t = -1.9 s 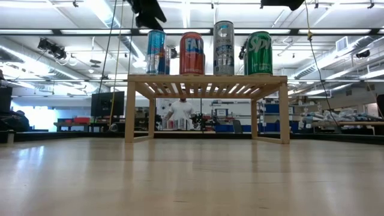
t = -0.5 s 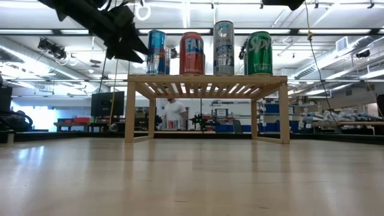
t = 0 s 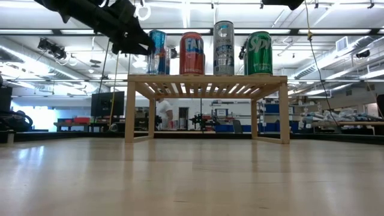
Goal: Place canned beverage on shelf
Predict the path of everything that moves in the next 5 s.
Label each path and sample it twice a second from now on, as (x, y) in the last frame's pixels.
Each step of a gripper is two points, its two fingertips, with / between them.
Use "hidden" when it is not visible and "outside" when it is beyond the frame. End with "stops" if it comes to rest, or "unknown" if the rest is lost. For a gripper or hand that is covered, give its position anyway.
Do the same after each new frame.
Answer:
robot's left gripper: (150, 53)/(155, 45) (153, 56)/(159, 48) (147, 64)/(154, 58) (142, 63)/(148, 57) (139, 64)/(146, 60) (138, 63)/(146, 59) (139, 63)/(146, 58) (143, 65)/(151, 60) (137, 53)/(144, 48) (107, 37)/(113, 30) (85, 22)/(89, 13)
robot's right gripper: outside/(264, 3) outside/(264, 3) outside/(264, 3) outside/(264, 3) outside/(264, 3) outside/(264, 3) outside/(264, 3) outside/(264, 3) outside/(264, 4) outside outside

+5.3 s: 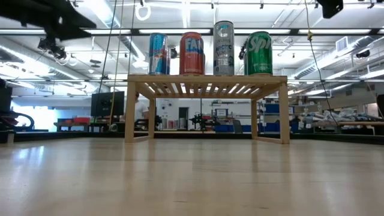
robot's left gripper: (92, 35)/(97, 26) (103, 56)/(108, 49) (108, 59)/(110, 54) (109, 73)/(109, 68) (109, 75)/(108, 71) (109, 77)/(108, 72) (109, 78)/(108, 73) (110, 70)/(109, 65) stops
robot's right gripper: outside outside/(306, 14) outside/(304, 27) (345, 11)/(304, 37) (347, 23)/(305, 47) (355, 54)/(311, 72) outside/(325, 70) outside/(325, 73) outside/(325, 59) outside/(324, 37) (332, 25)/(301, 52)

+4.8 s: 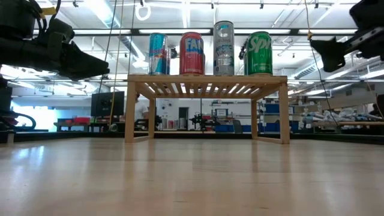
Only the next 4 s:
robot's left gripper: (110, 72)/(109, 67) (110, 72)/(109, 67) (109, 67)/(108, 61) (105, 53)/(97, 44) stops
robot's right gripper: (356, 13)/(311, 45) (314, 36)/(293, 59) (311, 38)/(292, 60) stops

